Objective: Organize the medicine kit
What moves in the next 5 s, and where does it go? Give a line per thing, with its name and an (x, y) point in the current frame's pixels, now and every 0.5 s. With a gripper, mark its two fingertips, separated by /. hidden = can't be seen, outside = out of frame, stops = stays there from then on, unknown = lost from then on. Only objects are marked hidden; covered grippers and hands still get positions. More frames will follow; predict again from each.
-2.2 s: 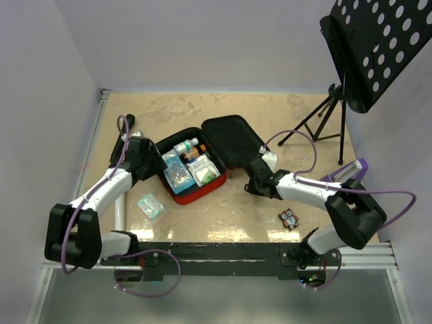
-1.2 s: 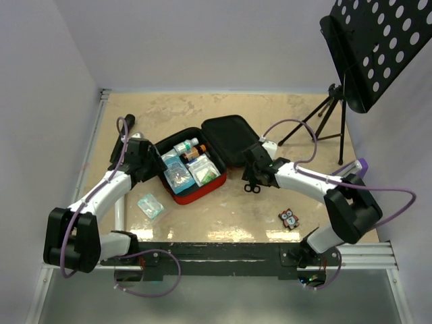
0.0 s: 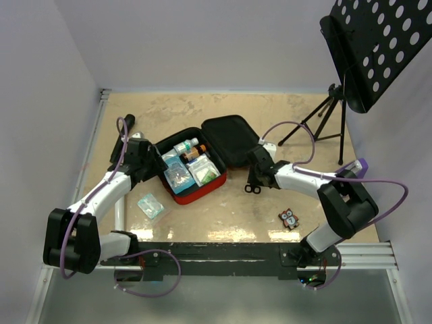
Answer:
small black scissors: (252, 184) (245, 191) (239, 201) (236, 201) (236, 201) (236, 203) (236, 204) (237, 205) (238, 205) (241, 207) (249, 211)
robot's right gripper: (251, 180)/(256, 181) (241, 188)/(245, 188) (234, 198)/(244, 198) (230, 200)/(240, 199) (233, 199)/(239, 199) (236, 202)/(240, 201) (233, 204)/(244, 204) (233, 201)/(241, 201) (235, 201)/(240, 200) (240, 203)/(244, 202) (241, 205)/(246, 205)

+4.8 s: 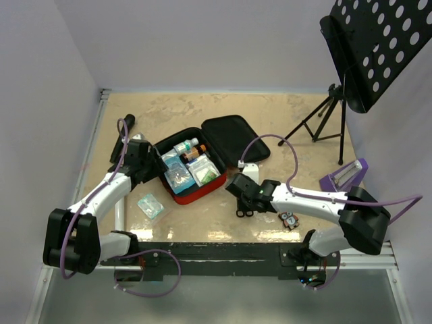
small black scissors: (244, 209) (260, 215) (261, 215) (258, 216) (250, 212) (246, 209) (247, 209) (246, 209) (245, 211) (244, 214) (234, 211)
robot's right gripper: (241, 204)/(246, 204) (243, 205)/(243, 205) (240, 206)/(252, 205) (248, 200)/(257, 201) (245, 196)/(245, 196) (235, 192)/(243, 192) (236, 193)/(243, 192) (240, 195)/(242, 194) (241, 195)/(241, 195) (242, 198)/(242, 198) (233, 197)/(233, 197)

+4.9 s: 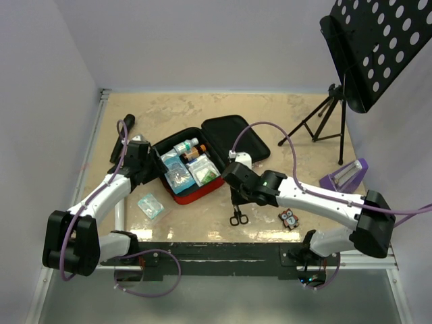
small black scissors: (238, 214) (209, 189) (192, 168) (190, 165) (188, 176) (186, 176) stops
robot's left gripper: (155, 175)/(167, 169) (155, 176)/(167, 169) (146, 158)/(158, 150) (140, 160)/(153, 152) (138, 159)/(151, 152) (138, 160)/(151, 152) (145, 169)/(157, 162) (147, 174)/(159, 166) stops
robot's right gripper: (234, 197)/(234, 197) (204, 170)/(204, 170) (187, 151)/(187, 151) (179, 149)/(179, 149) (177, 163)/(177, 163) (169, 163)/(180, 154) (231, 158)/(241, 158) (226, 173)/(243, 176) (223, 160)/(238, 169) (228, 161)/(239, 174) (233, 153)/(242, 166)

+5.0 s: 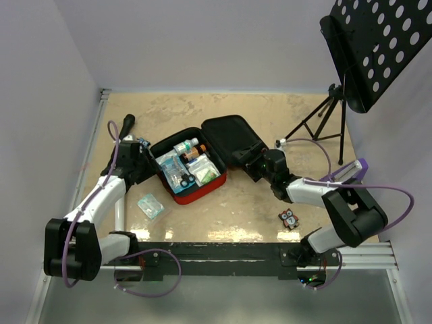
red first-aid case with lid: (211, 156) (204, 149) (195, 141) (191, 144) (188, 146) (182, 153) (171, 162) (181, 170) (186, 170) (189, 166) (190, 165)
small black scissors: (184, 177) (181, 176) (177, 177) (174, 178) (171, 180) (171, 179) (171, 179) (174, 190) (176, 191) (179, 188) (180, 186)
robot's left gripper: (148, 175)/(160, 168) (146, 178)/(158, 171) (145, 180)/(156, 173) (144, 183)/(155, 177) (144, 183)/(155, 177) (144, 184)/(155, 178) (145, 183)/(154, 178) (154, 182)/(156, 181) (158, 181)/(159, 181) (160, 174)/(162, 173) (161, 174)/(164, 173)
robot's right gripper: (233, 153)/(242, 166) (235, 148)/(237, 150) (224, 144)/(225, 144) (210, 156)/(219, 152) (209, 155)/(224, 148) (202, 151)/(217, 142) (196, 165)/(210, 154) (210, 161)/(226, 152) (235, 150)/(254, 150) (239, 150)/(256, 151) (244, 156)/(254, 157)

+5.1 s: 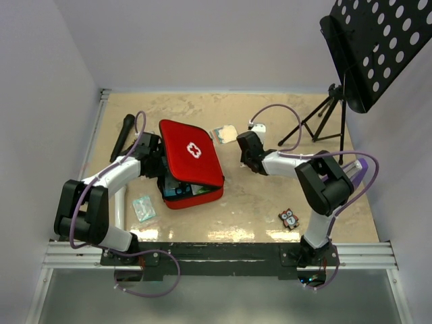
red first-aid case with lid: (190, 165) (191, 161) (192, 157) (193, 155) (192, 156) (189, 166) (188, 169) (189, 168) (192, 165) (202, 154) (203, 152)
small black scissors: (180, 186) (181, 182) (183, 178) (184, 175) (183, 177) (180, 187) (178, 190) (179, 189) (182, 186) (193, 175) (194, 173)
clear bag of white wipes: (250, 154) (235, 175) (218, 202) (201, 227) (186, 231) stops
clear bag with beige contents: (225, 134) (225, 134) (225, 134) (225, 134) (225, 134) (225, 134) (225, 134) hidden hidden (212, 192) (192, 213)
robot's left gripper: (161, 174)/(164, 173) (161, 172)/(164, 171) (163, 165)/(166, 164) (163, 164)/(166, 163) (162, 167)/(165, 166) (159, 175)/(161, 175) (157, 178)/(160, 177) (157, 178)/(160, 177) (163, 174)/(165, 173) (176, 161)/(178, 160) (175, 161)/(177, 160)
robot's right gripper: (246, 156)/(251, 156) (244, 169)/(244, 169) (224, 216)/(224, 216) (188, 229)/(197, 223) (226, 144)/(244, 145) (229, 137)/(246, 139) (218, 129)/(235, 129) (233, 133)/(235, 133) (233, 140)/(235, 140) (210, 208)/(211, 207) (177, 223)/(186, 214)

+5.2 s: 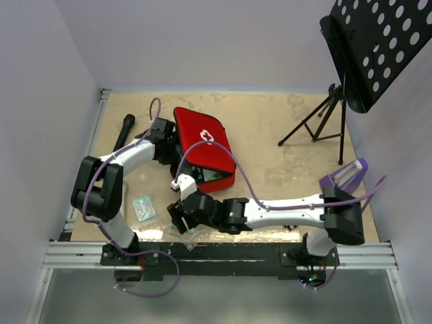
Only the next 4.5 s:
red first-aid case with lid: (203, 151) (204, 152) (204, 154) (206, 157) (209, 161) (210, 163) (209, 163) (209, 162) stops
small black scissors: (194, 172) hidden hidden hidden (189, 186) (189, 186) (188, 186) (190, 184) (192, 180) (192, 180)
robot's left gripper: (174, 162)/(177, 161) (175, 163)/(178, 162) (175, 165)/(178, 164) (175, 165)/(178, 164) (172, 169)/(175, 169) (172, 172)/(174, 171) (171, 172)/(174, 171) (171, 169)/(174, 169) (172, 147)/(182, 145) (149, 166)/(165, 160)
robot's right gripper: (173, 220)/(187, 208) (190, 182)/(214, 171) (198, 176)/(221, 169) (215, 156)/(230, 154) (236, 168)/(240, 168) (230, 157)/(250, 157) (235, 129)/(252, 130) (239, 131)/(249, 131) (233, 126)/(243, 125) (234, 126)/(243, 125)

